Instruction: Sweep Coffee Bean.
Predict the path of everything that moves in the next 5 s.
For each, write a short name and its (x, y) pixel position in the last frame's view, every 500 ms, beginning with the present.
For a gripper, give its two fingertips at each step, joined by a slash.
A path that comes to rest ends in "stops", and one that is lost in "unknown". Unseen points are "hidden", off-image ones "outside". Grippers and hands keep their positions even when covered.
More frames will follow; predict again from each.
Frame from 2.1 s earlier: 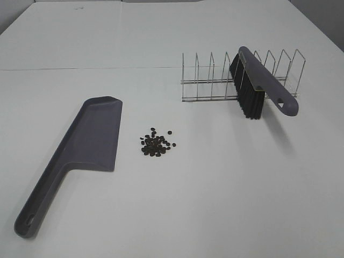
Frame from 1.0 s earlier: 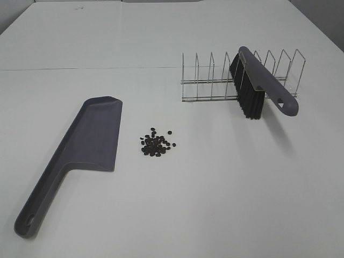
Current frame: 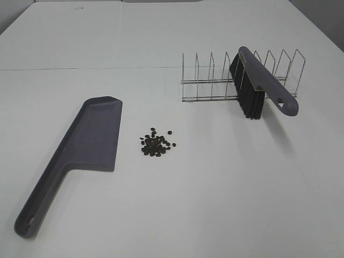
gray dustpan: (78, 153) (78, 153) (78, 153) (78, 153) (78, 153) (78, 153) (78, 153) (78, 153) (78, 154) (78, 153) (81, 146)
left gripper: outside outside outside outside outside outside (0, 160)/(55, 168) (19, 173)/(73, 182) (34, 177)/(67, 184) (45, 177)/(63, 182) (47, 170)/(66, 175)

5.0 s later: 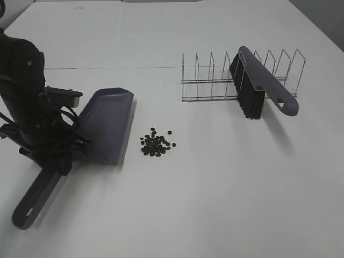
gray dustpan: (81, 146) (73, 162) (74, 161) (75, 160) (74, 161) (73, 162) (73, 162) (73, 162) (73, 162) (82, 158) (90, 154)
gray brush with black bristles: (258, 83) (258, 83) (258, 83) (258, 83) (258, 83) (258, 83) (258, 83) (260, 83) (259, 82) (272, 74) (286, 67)
left gripper: (47, 170)/(66, 175) (37, 186)/(56, 192) (38, 185)/(57, 191) (39, 184)/(58, 189) (38, 184)/(58, 190) (37, 186)/(57, 192) (37, 186)/(56, 192) (37, 186)/(56, 192) (37, 186)/(56, 191) (47, 182)/(66, 188) (57, 178)/(75, 184)
right gripper: outside outside outside (314, 58)/(343, 61) (287, 68)/(322, 72) (253, 82)/(294, 87) (236, 92)/(279, 93) (250, 92)/(267, 91) (250, 92)/(267, 91) (263, 87)/(281, 85) (275, 82)/(295, 79)

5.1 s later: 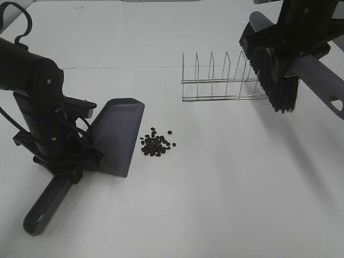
gray brush with black bristles: (288, 66) (256, 105) (225, 129) (181, 128) (130, 122) (137, 117) (168, 90) (188, 100) (263, 130) (283, 133) (264, 112)
pile of coffee beans: (155, 145) (155, 145) (155, 145) hidden hidden (102, 136) stops
right gripper: (276, 81)/(297, 78) (243, 116)/(262, 113) (213, 139)/(229, 135) (169, 137)/(186, 136) (118, 129)/(136, 133) (128, 122)/(147, 124) (159, 100)/(178, 99) (178, 110)/(199, 107) (250, 144)/(271, 139) (271, 145)/(291, 141) (252, 124)/(270, 120)

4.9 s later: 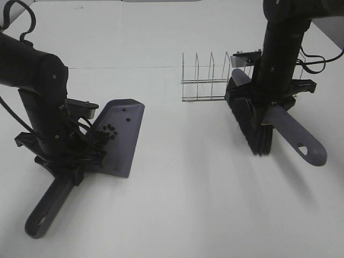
gray dustpan: (92, 155) (91, 159) (91, 161) (91, 161) (91, 162) (91, 162) (91, 162) (97, 155) (110, 136) (115, 130) (115, 130)
gray brush with black bristles: (268, 117) (253, 98) (247, 86) (243, 78) (243, 82) stops
pile of coffee beans: (102, 138) (100, 141) (100, 141) (99, 142) (99, 142) (99, 142) (99, 142) (103, 137) (114, 123) (118, 119) (117, 120)
left gripper: (58, 180)/(77, 186) (56, 185)/(76, 191) (56, 186)/(76, 192) (56, 187)/(75, 193) (56, 188)/(75, 194) (56, 188)/(75, 194) (56, 189)/(76, 194) (63, 182)/(82, 187) (78, 160)/(95, 164) (80, 152)/(104, 158) (70, 139)/(108, 145)
right gripper: (255, 129)/(274, 125) (243, 110)/(260, 107) (236, 97)/(254, 96) (232, 88)/(250, 88) (231, 92)/(251, 91) (221, 95)/(253, 93) (219, 84)/(255, 82) (232, 74)/(269, 74) (251, 75)/(294, 77) (270, 68)/(318, 71) (299, 71)/(337, 76)

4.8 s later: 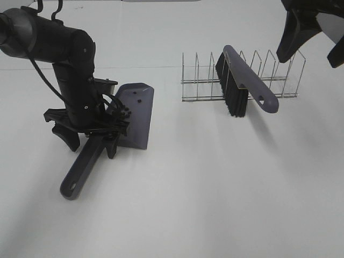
left gripper: (74, 151)/(111, 159) (64, 120)/(104, 126) (0, 68)/(11, 74) outside outside outside outside outside outside outside outside
right gripper: (282, 62)/(333, 68) (324, 84)/(343, 89) outside outside outside outside outside outside outside outside outside

